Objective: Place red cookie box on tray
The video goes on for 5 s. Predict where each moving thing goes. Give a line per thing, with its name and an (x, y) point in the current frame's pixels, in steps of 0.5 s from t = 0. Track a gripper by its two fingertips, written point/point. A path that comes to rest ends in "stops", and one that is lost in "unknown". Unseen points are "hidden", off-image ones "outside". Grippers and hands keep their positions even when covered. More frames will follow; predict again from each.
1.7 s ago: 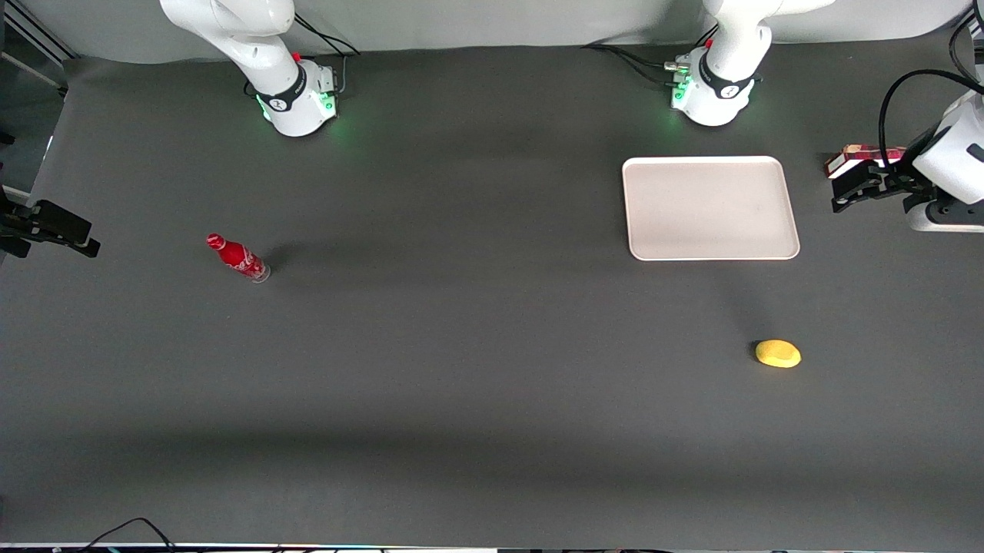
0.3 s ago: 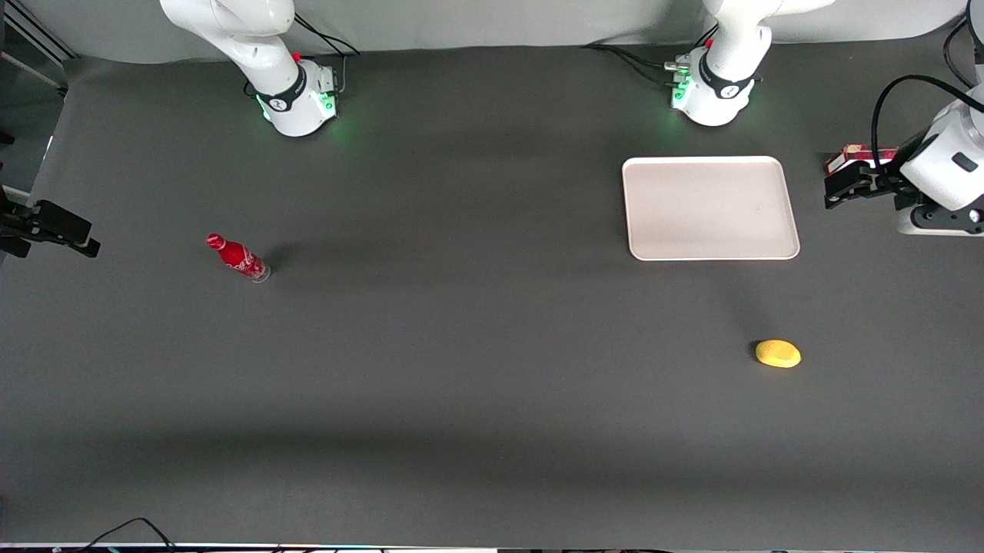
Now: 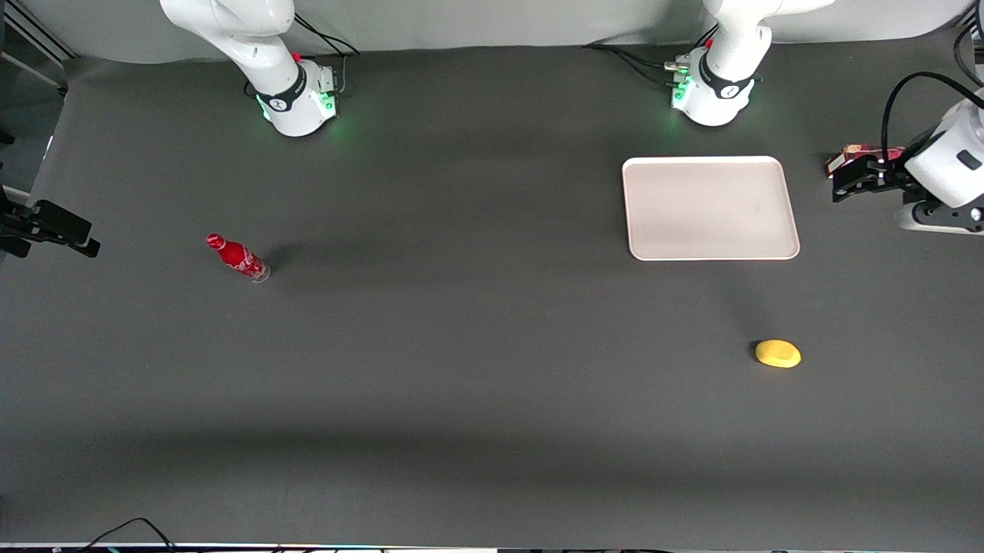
gripper: (836, 196)/(901, 200) (871, 182)/(934, 196) (899, 159)/(959, 178) (911, 133)/(959, 161) (935, 123)/(971, 157) (937, 124)/(965, 159) (929, 126)/(950, 162) (913, 129)/(932, 164) (897, 138)/(914, 172) (888, 133)/(903, 166) (886, 137)/(899, 168)

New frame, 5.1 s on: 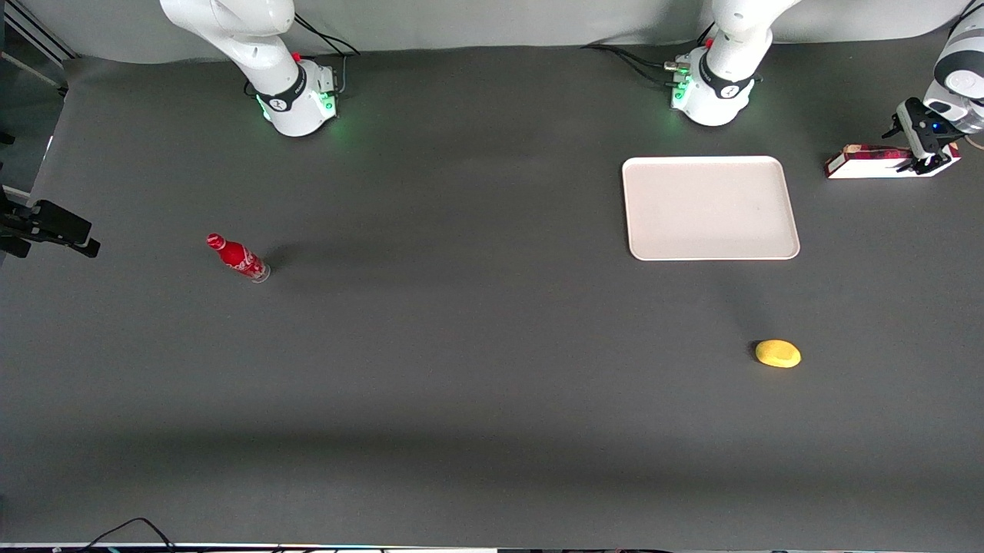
red cookie box: (892, 160) (891, 165) (913, 181) (957, 201) hidden hidden hidden (904, 204) (864, 195) (825, 188) (806, 187)
gripper: (885, 138)/(898, 169) (884, 157)/(889, 171) (915, 178)/(917, 182) (980, 198)/(982, 201) outside outside outside (918, 211)/(923, 213) (855, 197)/(859, 198) (819, 189)/(823, 189) (797, 184)/(800, 184)

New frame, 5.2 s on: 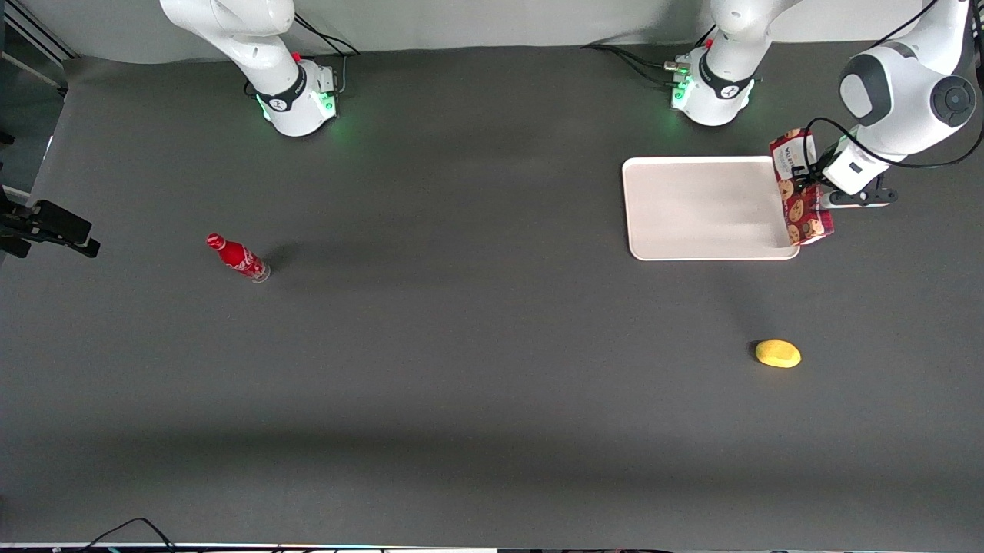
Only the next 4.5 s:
red cookie box: (801, 187) (788, 192) (777, 194) (775, 197) stops
gripper: (796, 186)/(799, 186) (786, 191)/(789, 191) (773, 193)/(776, 193) (771, 198)/(775, 198) (759, 199)/(789, 200) (774, 207)/(813, 208) (841, 203)/(893, 206) (876, 215)/(936, 222) (837, 224)/(897, 229) (824, 222)/(886, 226)

